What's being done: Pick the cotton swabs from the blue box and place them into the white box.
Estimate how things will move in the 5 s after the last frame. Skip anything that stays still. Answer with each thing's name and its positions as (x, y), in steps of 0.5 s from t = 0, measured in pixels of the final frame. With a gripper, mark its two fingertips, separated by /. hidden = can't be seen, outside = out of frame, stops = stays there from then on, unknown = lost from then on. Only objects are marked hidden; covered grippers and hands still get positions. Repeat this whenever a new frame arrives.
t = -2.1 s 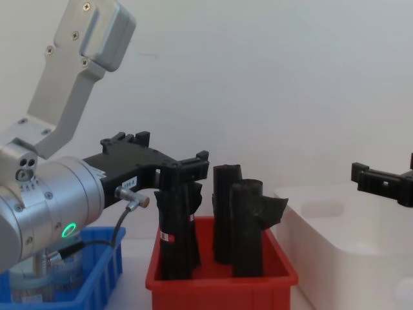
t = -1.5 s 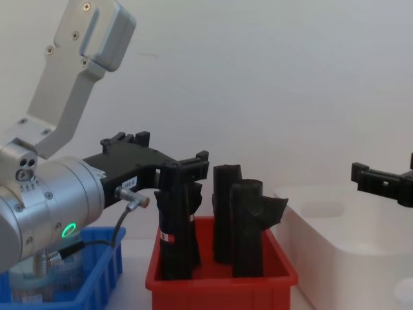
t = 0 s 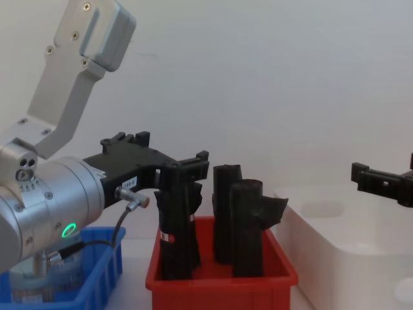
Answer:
right gripper: (356, 172)/(412, 161) (356, 172)/(412, 161) (353, 170)/(411, 159) (349, 168)/(408, 157) (316, 154)/(372, 143) (275, 149)/(326, 136) (246, 166)/(289, 155) (234, 188)/(272, 179) (227, 206)/(264, 195) (222, 213)/(257, 202) (220, 212)/(253, 202)

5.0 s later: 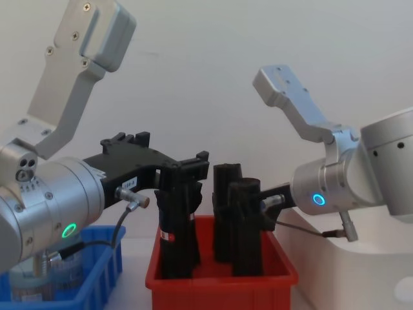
black garbage bag roll: (246, 234) (244, 229) (243, 196) (263, 125) (322, 86) (343, 128) (355, 191) (364, 242) stops
left gripper: (144, 139)/(203, 163) (144, 139)/(203, 163) (144, 139)/(203, 163) (144, 139)/(203, 163) (144, 139)/(203, 163) (141, 138)/(200, 163) (138, 138)/(197, 162) (122, 137)/(182, 162) (55, 145)/(117, 172) (0, 185)/(53, 213) (0, 234)/(35, 256)
right gripper: (220, 212)/(253, 202) (227, 205)/(249, 198) (226, 167)/(254, 161) (246, 97)/(279, 94) (304, 58)/(340, 54) (328, 80)/(365, 77) (342, 118)/(382, 115) (353, 149)/(395, 146) (355, 153)/(397, 150) stops

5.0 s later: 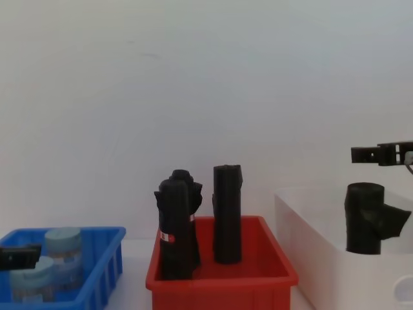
cotton swab jar with blue lid: (33, 289) (33, 289) (33, 289) (33, 289) (31, 288) (28, 285) (29, 277) (25, 225) (32, 132) (74, 48) (149, 12)
left gripper: (0, 234)/(35, 256) (0, 244)/(46, 266) (0, 250)/(53, 270) (4, 259)/(56, 278) (6, 266)/(53, 282) (6, 266)/(50, 280) (6, 259)/(51, 273) (5, 204)/(48, 218) (13, 115)/(56, 127) (55, 30)/(97, 41) (131, 0)/(169, 2)
right gripper: (355, 154)/(397, 151) (355, 154)/(397, 151) (355, 154)/(397, 151) (355, 154)/(397, 151) (355, 154)/(397, 151) (355, 154)/(397, 151) (355, 154)/(397, 151) (355, 154)/(397, 151) (340, 144)/(387, 139) (308, 124)/(359, 116) (275, 111)/(325, 100)

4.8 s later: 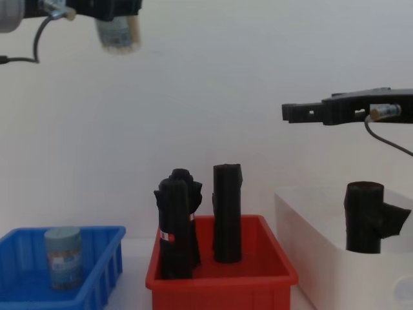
cotton swab jar with blue lid: (115, 14) (196, 12) (249, 22) (253, 27) (254, 31) (255, 35) (258, 36) (255, 34) (254, 36) (253, 38) (253, 46)
left gripper: (97, 0)/(137, 3) (179, 0)/(215, 0) (235, 1)/(272, 3) (239, 4)/(277, 8) (241, 8)/(279, 13) (242, 12)/(280, 17) (244, 15)/(282, 20) (243, 22)/(281, 28) (242, 25)/(280, 31) (240, 27)/(279, 34) (240, 36)/(278, 44)
right gripper: (286, 112)/(336, 102) (255, 109)/(305, 96) (221, 106)/(270, 87) (222, 109)/(270, 86) (221, 109)/(268, 83) (223, 103)/(279, 71) (229, 95)/(290, 60) (231, 92)/(289, 56) (238, 105)/(284, 70) (248, 110)/(290, 72) (254, 109)/(293, 66)

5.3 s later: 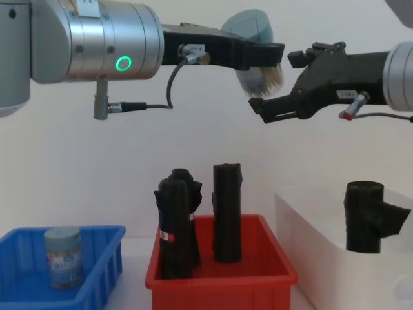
cotton swab jar with blue lid: (254, 54) (255, 56) (257, 58) (258, 60) (258, 60) (258, 60) (287, 58) (339, 64) (370, 81) (375, 98) (351, 178)
left gripper: (241, 44)/(279, 53) (242, 47)/(281, 55) (244, 49)/(282, 58) (245, 52)/(284, 60) (245, 52)/(284, 60) (236, 48)/(291, 61) stops
right gripper: (256, 106)/(293, 59) (250, 105)/(289, 60) (245, 105)/(285, 61) (242, 103)/(280, 62) (243, 99)/(278, 65) (243, 98)/(277, 65) (269, 94)/(306, 66) (317, 96)/(355, 76) (344, 109)/(384, 97) (348, 122)/(388, 116) (328, 126)/(363, 122)

